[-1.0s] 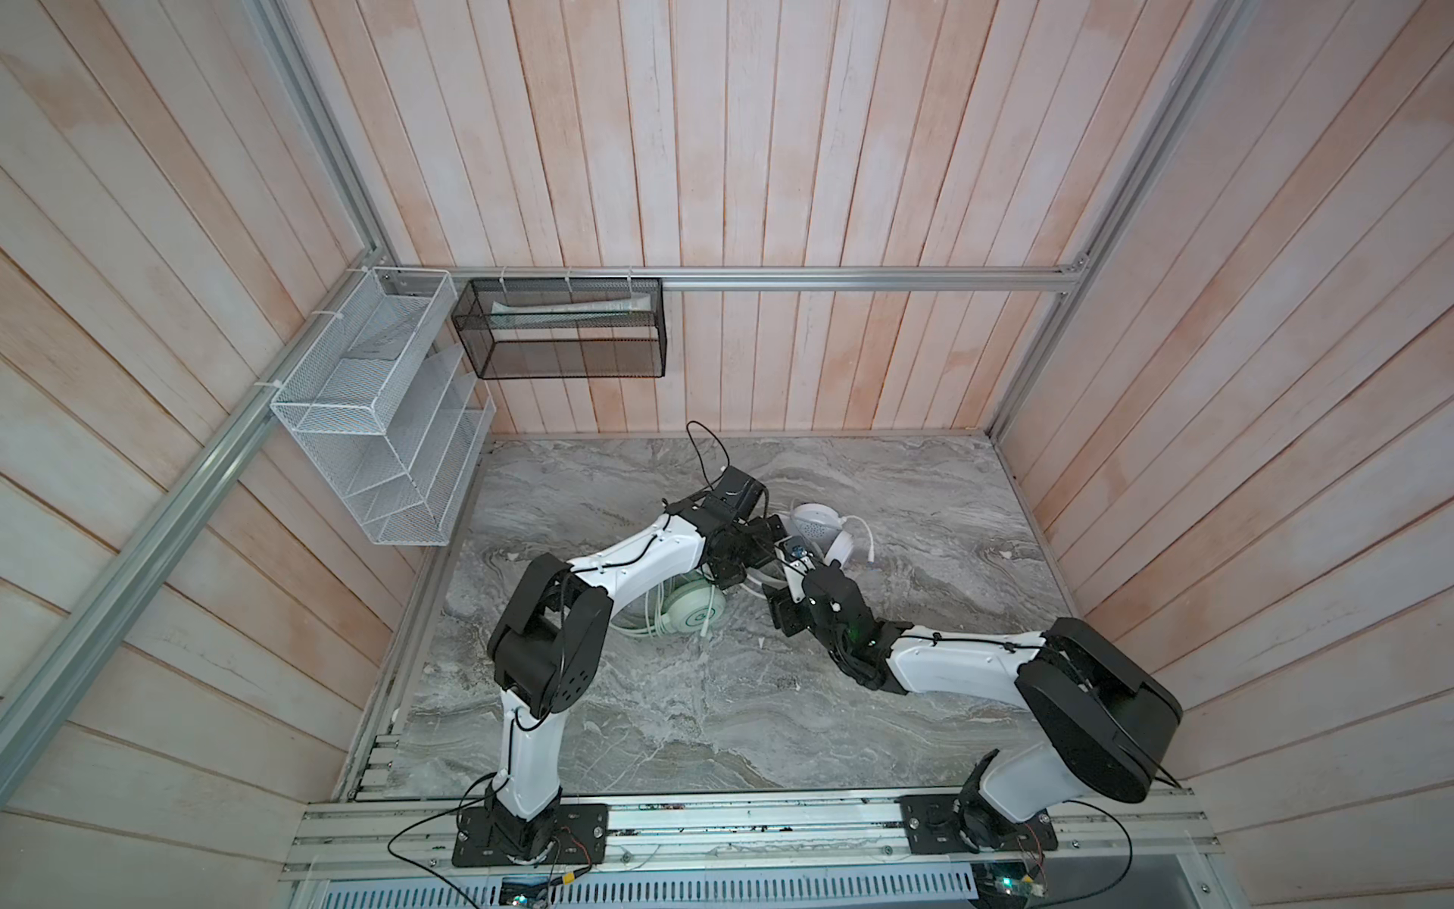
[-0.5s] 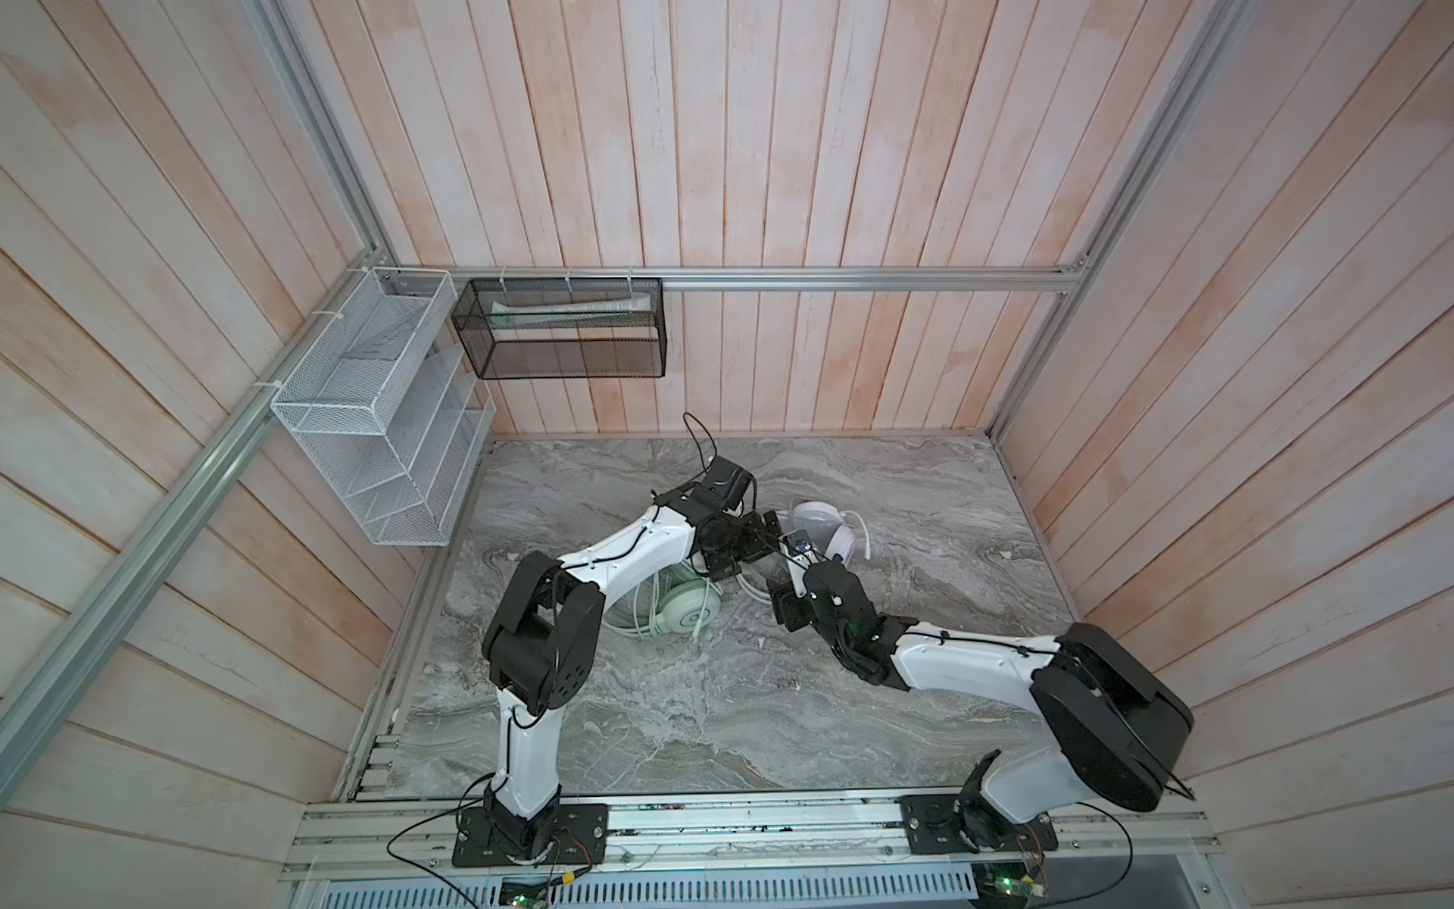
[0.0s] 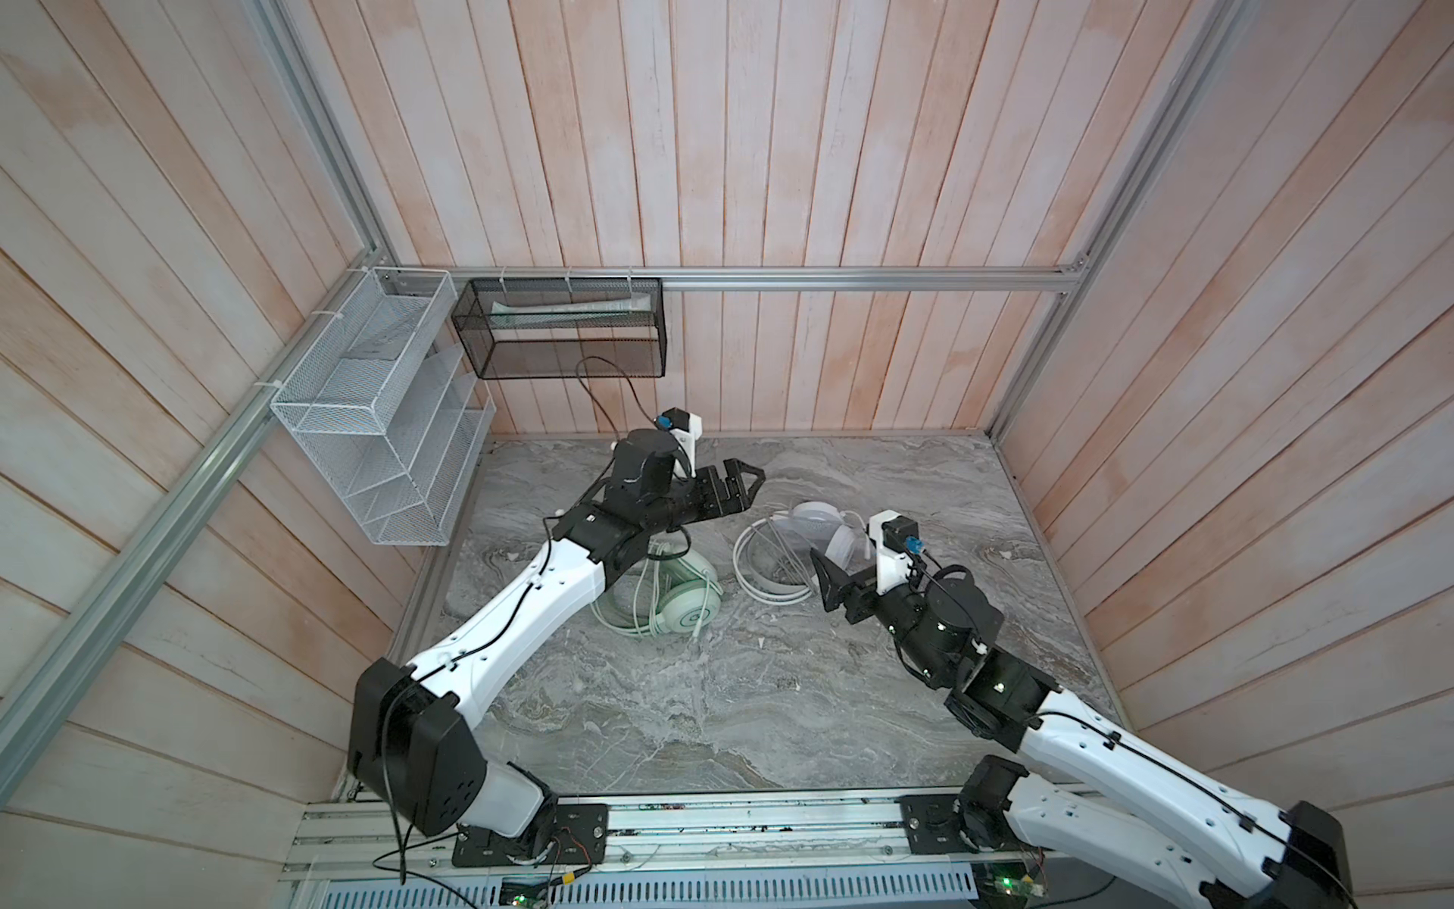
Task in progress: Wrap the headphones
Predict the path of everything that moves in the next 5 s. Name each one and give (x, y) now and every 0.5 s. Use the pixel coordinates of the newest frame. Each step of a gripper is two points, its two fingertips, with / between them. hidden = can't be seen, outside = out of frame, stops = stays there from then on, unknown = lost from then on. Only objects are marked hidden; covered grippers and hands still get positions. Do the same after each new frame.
left gripper: (761, 473)/(752, 486) (621, 535)/(536, 579) (558, 555)/(482, 585) (552, 551)/(479, 585) (559, 547)/(486, 582) (567, 544)/(494, 577) stops
right gripper: (811, 548)/(886, 525) (902, 523)/(986, 531) (964, 533)/(1034, 561) (969, 536)/(1035, 566) (966, 541)/(1031, 570) (964, 547)/(1028, 575) (960, 548)/(1024, 574) (955, 545)/(1020, 569) (948, 545)/(1015, 565) (938, 549)/(1008, 562) (934, 541)/(1004, 557)

